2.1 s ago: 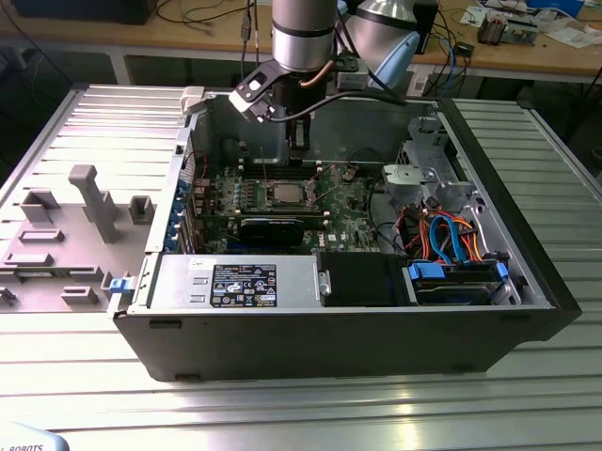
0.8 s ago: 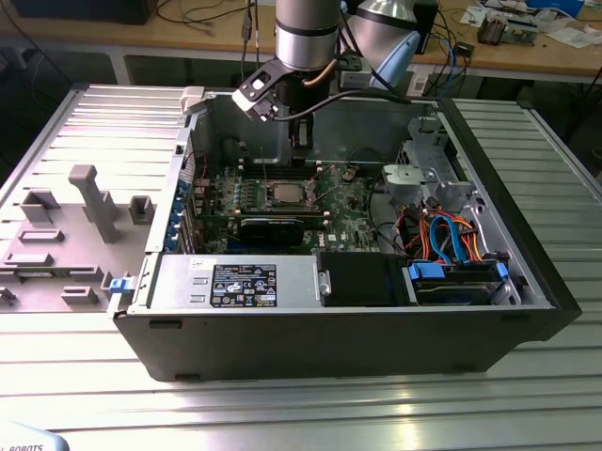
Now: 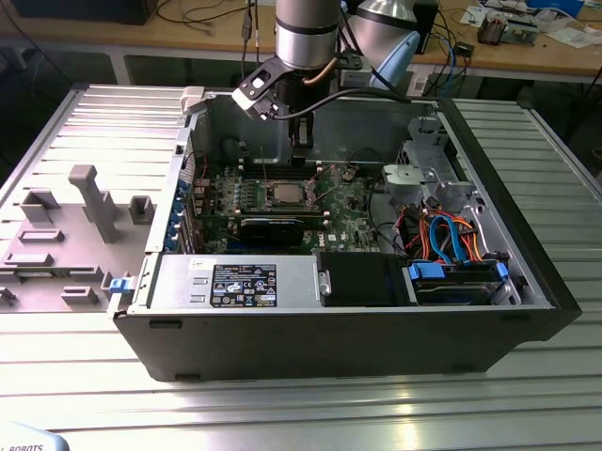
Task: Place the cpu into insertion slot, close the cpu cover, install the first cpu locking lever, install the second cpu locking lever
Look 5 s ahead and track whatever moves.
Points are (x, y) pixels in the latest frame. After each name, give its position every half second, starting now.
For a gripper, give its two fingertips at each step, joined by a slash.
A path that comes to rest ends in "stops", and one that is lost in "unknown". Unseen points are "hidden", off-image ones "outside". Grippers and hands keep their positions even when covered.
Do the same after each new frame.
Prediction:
gripper: (297, 165)/(297, 165) (297, 165)/(297, 164) (299, 165)/(299, 164) (300, 164)/(300, 164) (304, 164)/(304, 164) (305, 164)/(305, 164) (305, 164)/(305, 164) (306, 164)/(306, 164) (309, 164)/(309, 164) stops

